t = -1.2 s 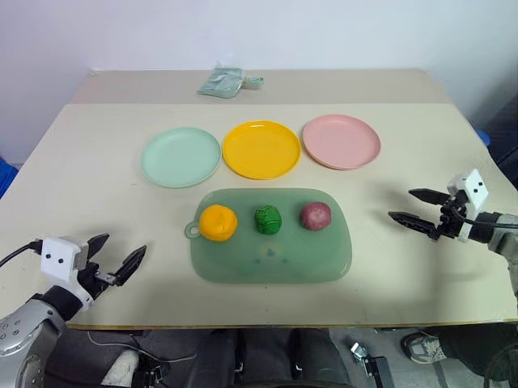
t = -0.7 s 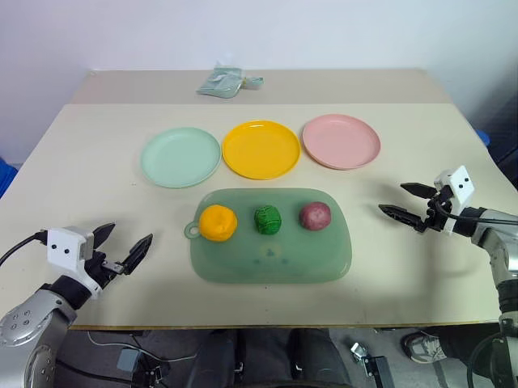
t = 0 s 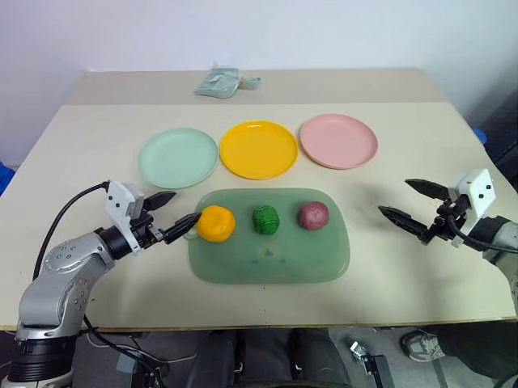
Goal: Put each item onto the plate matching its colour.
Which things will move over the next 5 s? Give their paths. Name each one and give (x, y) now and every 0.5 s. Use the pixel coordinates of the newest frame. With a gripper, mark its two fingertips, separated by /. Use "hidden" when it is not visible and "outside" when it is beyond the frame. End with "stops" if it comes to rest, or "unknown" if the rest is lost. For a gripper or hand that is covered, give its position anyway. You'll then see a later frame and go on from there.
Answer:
yellow-orange round fruit: (215, 224) (219, 221) (221, 218) (240, 206) (245, 201) (249, 199) (250, 179) (252, 153) (256, 149) stops
green toy cabbage: (265, 220) (270, 220) (272, 220) (271, 220) (272, 220) (274, 220) (275, 221) (278, 221) (280, 221) (281, 222) (276, 215)
reddish-purple round fruit: (313, 216) (317, 216) (319, 217) (319, 217) (320, 217) (321, 217) (321, 217) (324, 217) stops
left gripper: (176, 192)/(202, 213) (192, 198)/(214, 222) (209, 203)/(227, 231) (222, 188)/(232, 201) (228, 174)/(239, 193) (236, 182)/(248, 210) (239, 169)/(255, 193) (241, 145)/(260, 159) (258, 169)/(270, 192) (275, 200)/(279, 234) (241, 179)/(248, 196)
right gripper: (405, 180)/(378, 206) (389, 185)/(364, 213) (377, 189)/(353, 217) (374, 194)/(351, 221) (372, 199)/(350, 227) (372, 205)/(350, 233) (372, 208)/(350, 236) (371, 206)/(349, 234) (369, 208)/(346, 236) (367, 211)/(344, 240) (365, 209)/(341, 239)

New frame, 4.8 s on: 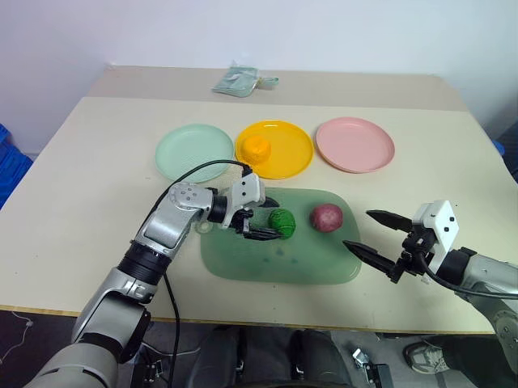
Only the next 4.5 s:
yellow-orange round fruit: (257, 150) (257, 150) (255, 150) (256, 150) (256, 150) (253, 150) (249, 150) (246, 150) stops
green toy cabbage: (282, 223) (268, 202) (271, 203) (273, 205) (185, 137) (188, 168) (188, 170) (185, 170) stops
reddish-purple round fruit: (327, 217) (328, 218) (326, 217) (327, 217) (327, 217) (325, 217) (325, 208) (337, 162) (353, 140) (358, 145)
left gripper: (280, 205)/(283, 234) (183, 139)/(194, 138) (265, 189)/(277, 220) (267, 194)/(281, 217) (175, 132)/(197, 140) (185, 151)/(208, 159) (226, 194)/(243, 228) (230, 195)/(249, 226) (221, 189)/(245, 216) (190, 185)/(221, 206)
right gripper: (366, 212)/(342, 241) (363, 205)/(340, 235) (359, 209)/(338, 238) (359, 216)/(336, 244) (357, 209)/(335, 239) (348, 202)/(326, 231) (333, 189)/(312, 214) (343, 148)/(325, 165) (360, 128)/(339, 143) (373, 143)/(348, 168)

